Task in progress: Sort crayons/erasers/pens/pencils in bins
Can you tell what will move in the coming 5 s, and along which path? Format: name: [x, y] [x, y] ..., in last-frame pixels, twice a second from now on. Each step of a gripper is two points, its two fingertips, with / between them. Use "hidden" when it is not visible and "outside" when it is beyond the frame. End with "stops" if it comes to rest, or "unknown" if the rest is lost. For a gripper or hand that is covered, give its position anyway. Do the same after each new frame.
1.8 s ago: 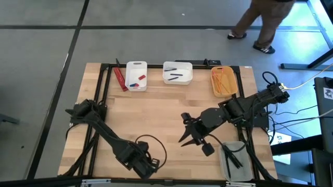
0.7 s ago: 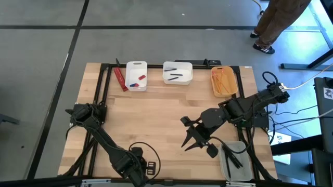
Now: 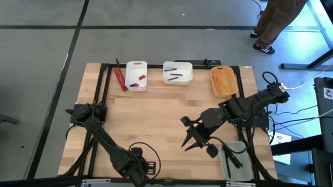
robot's left gripper: [140, 169]/[144, 169] [138, 167]/[146, 168] [142, 162]/[150, 163] [141, 163]/[149, 163] [141, 163]/[149, 163] [140, 163]/[146, 163] [141, 163]/[143, 163] [141, 163]/[143, 163] [142, 157]/[143, 157] [140, 148]/[141, 148] [133, 122]/[135, 122]
robot's right gripper: [185, 151]/[182, 147] [185, 151]/[182, 147] [184, 151]/[182, 147] [184, 151]/[182, 147] [184, 151]/[182, 147] [184, 151]/[182, 147] [184, 151]/[182, 147] [184, 151]/[182, 147] [184, 150]/[181, 147] [176, 136]/[175, 132] [173, 126]/[173, 122]

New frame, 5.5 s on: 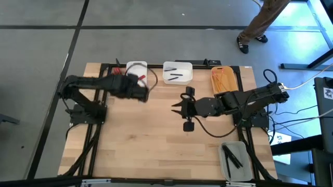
robot's left gripper: [133, 92]/[135, 93] [134, 70]/[135, 70] [137, 70]/[138, 71] [138, 76]/[139, 77] [137, 76]/[140, 77] [136, 75]/[139, 77] [135, 80]/[135, 80] [139, 85]/[139, 85] [133, 87]/[134, 87] [136, 91]/[136, 91] [131, 91]/[131, 91]
robot's right gripper: [172, 110]/[172, 107] [171, 100]/[171, 97] [171, 97]/[172, 94] [171, 97]/[172, 94] [171, 97]/[172, 94] [171, 97]/[172, 94] [184, 87]/[184, 87] [206, 97]/[206, 97] [220, 97]/[220, 97] [231, 98]/[231, 98] [239, 96]/[239, 96]

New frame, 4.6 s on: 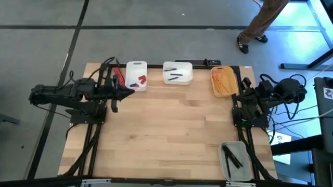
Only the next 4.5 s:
robot's left gripper: [135, 91]/[135, 91] [129, 90]/[129, 90] [126, 94]/[126, 94] [127, 101]/[127, 101] [129, 103]/[129, 103] stops
robot's right gripper: [233, 98]/[233, 98] [237, 97]/[237, 97] [230, 101]/[230, 101] [222, 106]/[222, 106] [212, 113]/[212, 113] [211, 110]/[211, 109] stops

